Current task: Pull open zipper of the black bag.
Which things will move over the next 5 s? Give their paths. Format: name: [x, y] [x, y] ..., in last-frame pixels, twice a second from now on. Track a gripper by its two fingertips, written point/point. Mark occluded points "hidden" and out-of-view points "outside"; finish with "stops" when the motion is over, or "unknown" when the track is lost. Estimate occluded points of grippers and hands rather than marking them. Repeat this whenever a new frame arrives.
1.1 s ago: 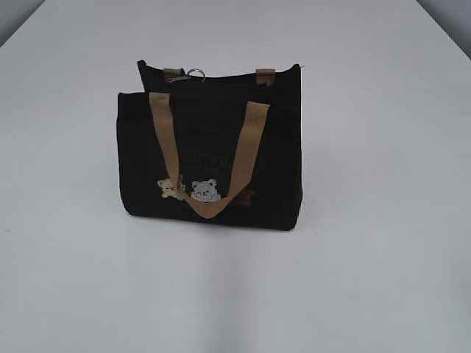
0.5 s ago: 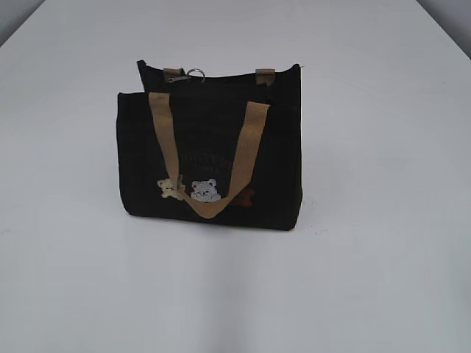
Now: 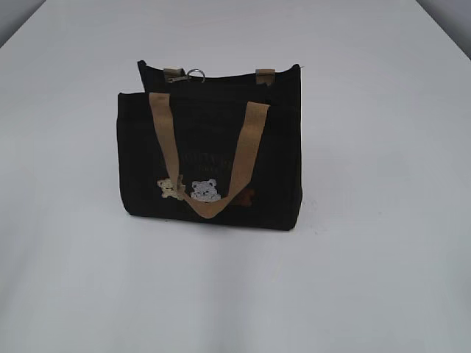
robot's left gripper: outside [49, 90]/[68, 95] [78, 111]/[95, 117] [79, 128]/[95, 126] [95, 114]/[107, 116] [112, 125]/[122, 139] [132, 129]/[138, 137] stops
robot's right gripper: outside outside outside outside outside outside outside [388, 75]/[408, 73] outside/[249, 3] [219, 28]/[230, 32] [193, 55]/[205, 58]

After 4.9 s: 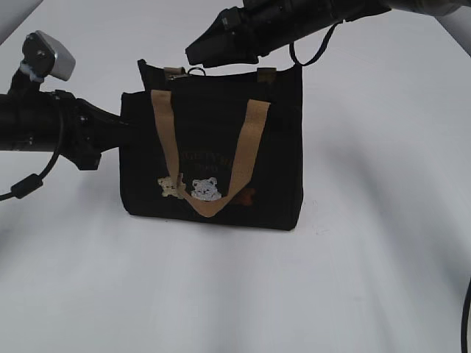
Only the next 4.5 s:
metal zipper pull with ring: [189, 74] [189, 74] [189, 74] [195, 66] [295, 51] [287, 72] [279, 93] [275, 101] stops
robot's left gripper: [135, 131]/[137, 135] [135, 131]/[137, 135] [135, 131]/[137, 134] [134, 130]/[136, 134] [133, 128]/[136, 131] [85, 88]/[106, 89] outside/[12, 137] outside outside outside
robot's right gripper: [193, 55]/[204, 59] [194, 55]/[206, 58] [187, 64]/[199, 66] [203, 55]/[203, 55] [296, 40]/[296, 40] [351, 54]/[375, 56] outside outside outside outside

